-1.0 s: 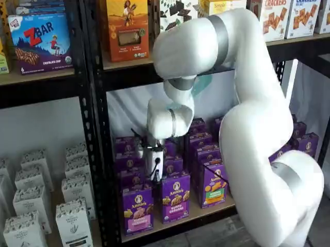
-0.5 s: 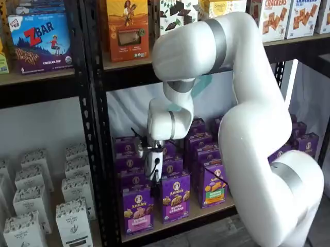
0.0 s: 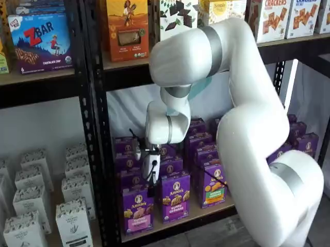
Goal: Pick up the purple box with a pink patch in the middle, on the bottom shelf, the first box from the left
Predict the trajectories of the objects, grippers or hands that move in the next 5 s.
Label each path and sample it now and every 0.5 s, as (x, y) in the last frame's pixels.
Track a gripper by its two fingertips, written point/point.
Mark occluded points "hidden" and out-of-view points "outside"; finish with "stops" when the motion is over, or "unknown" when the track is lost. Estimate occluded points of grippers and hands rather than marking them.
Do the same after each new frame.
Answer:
robot gripper: (151, 197)/(148, 188) (151, 199)/(148, 190) (150, 204)/(147, 195) (147, 209)/(144, 199) (146, 209)/(144, 201) stops

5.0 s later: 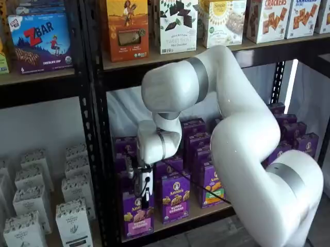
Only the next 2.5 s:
purple box with pink patch: (138, 214) (139, 214) (143, 215) (150, 216) (154, 214) (155, 213)
robot gripper: (145, 208)/(143, 203) (146, 208)/(145, 203) (150, 209)/(148, 204) (158, 209)/(156, 203) (162, 205)/(160, 200) (163, 203)/(161, 198)

